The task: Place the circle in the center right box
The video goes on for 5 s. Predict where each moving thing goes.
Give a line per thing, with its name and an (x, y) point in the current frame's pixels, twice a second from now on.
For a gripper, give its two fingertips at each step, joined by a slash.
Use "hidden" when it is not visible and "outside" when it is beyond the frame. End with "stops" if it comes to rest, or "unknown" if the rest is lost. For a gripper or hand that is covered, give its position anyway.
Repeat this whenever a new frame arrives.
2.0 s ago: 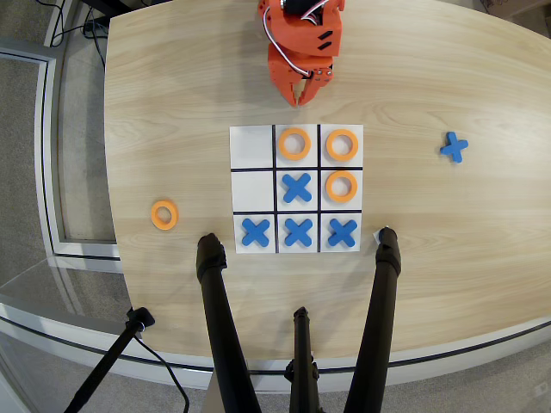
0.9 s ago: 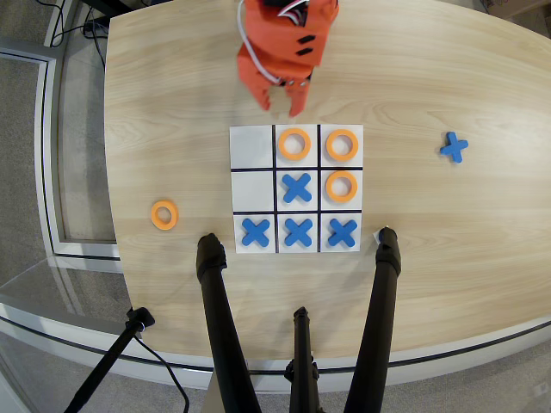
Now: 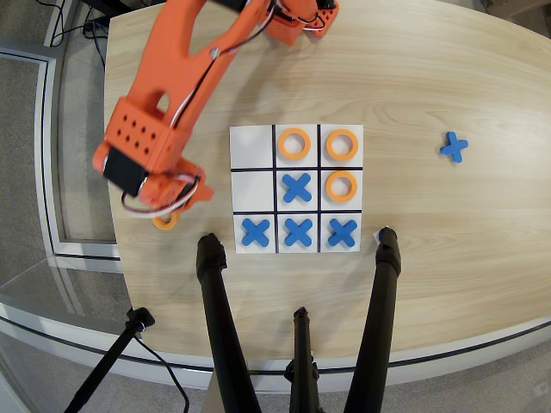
orange ring: (164, 215) hidden hidden hidden hidden hidden hidden hidden hidden hidden (256, 172)
gripper: (183, 177)/(203, 190) (162, 215)/(180, 228) (165, 221)/(181, 234) (166, 215)/(181, 228) (167, 213)/(180, 224) (168, 213)/(177, 219) (168, 212)/(171, 214) (169, 208)/(171, 210) (175, 215)/(177, 217) (258, 177)/(261, 178) (268, 176)/(270, 177)

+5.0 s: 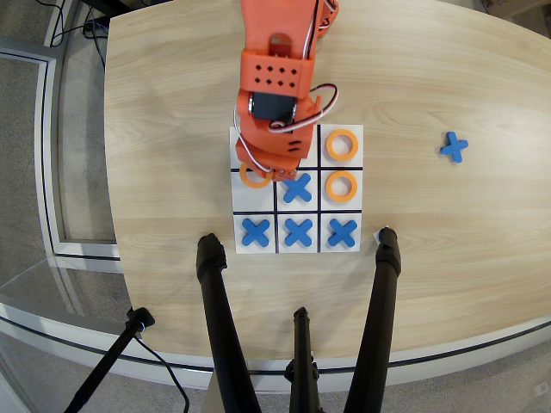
orange ring: (256, 172) (248, 189) (250, 190) stops
gripper: (268, 176)/(270, 177) (261, 193)/(263, 194) (263, 194)/(265, 195) (264, 194)/(267, 196) (246, 211)/(256, 215) (246, 153)/(258, 157) (268, 107)/(274, 108) (248, 86)/(248, 86) (214, 30)/(214, 30) (217, 12)/(217, 12) (217, 12)/(217, 12)

